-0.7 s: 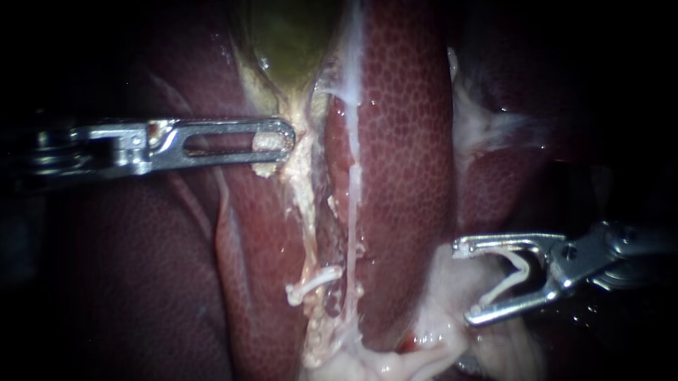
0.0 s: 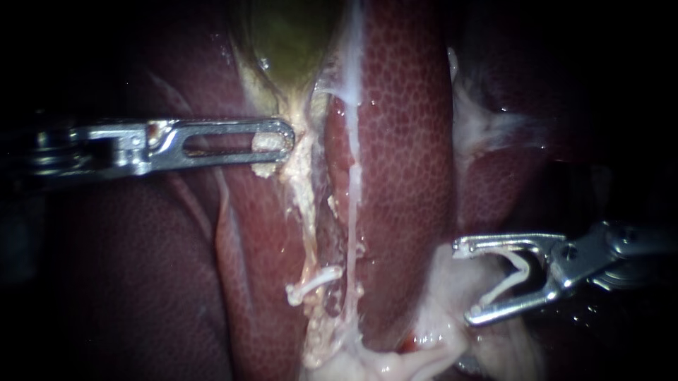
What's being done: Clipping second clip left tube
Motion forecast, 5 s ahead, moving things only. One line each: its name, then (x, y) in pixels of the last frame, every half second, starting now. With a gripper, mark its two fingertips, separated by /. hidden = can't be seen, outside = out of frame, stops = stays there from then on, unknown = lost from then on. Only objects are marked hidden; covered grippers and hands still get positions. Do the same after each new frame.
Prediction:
white surgical clip: (498, 276) (498, 276) (498, 276) (488, 276) (437, 272) (368, 258) (321, 252) (292, 258) (278, 279) (265, 280) (264, 280)
white surgical clip: (314, 284) (298, 283) (283, 277) (276, 274) (275, 274) (276, 274) (276, 274) (274, 276) (265, 284) stops
gallbladder neck with pale duct: (302, 192) (283, 184) (264, 177) (256, 174) (255, 174) (256, 174) (256, 175) (256, 175) stops
left gripper: (295, 139)/(290, 145) (262, 118)/(258, 125) (230, 99)/(226, 107) (217, 92)/(212, 99) (216, 92)/(212, 99) (217, 92)/(213, 99) (219, 93)/(214, 100) stops
right gripper: (454, 246)/(467, 320) (454, 245)/(467, 319) (454, 244)/(467, 319) (444, 244)/(457, 319) (396, 241)/(404, 314) (331, 228)/(331, 297) (288, 223)/(282, 290) (262, 230)/(253, 297) (243, 253)/(242, 319) (228, 256)/(230, 320) (228, 259)/(232, 316)

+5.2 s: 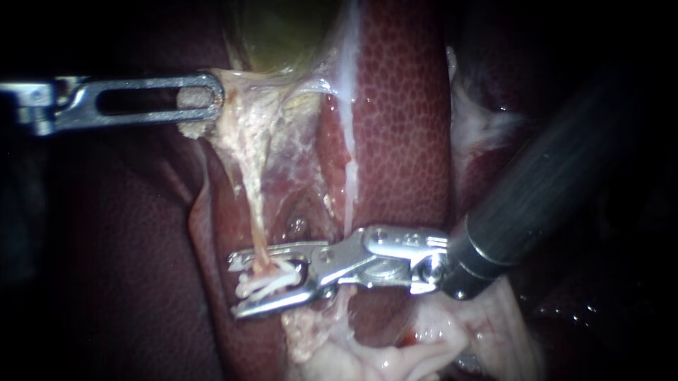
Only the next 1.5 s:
right gripper: (230, 259)/(233, 314) (227, 268)/(229, 307) (224, 276)/(225, 293) (227, 276)/(228, 290)

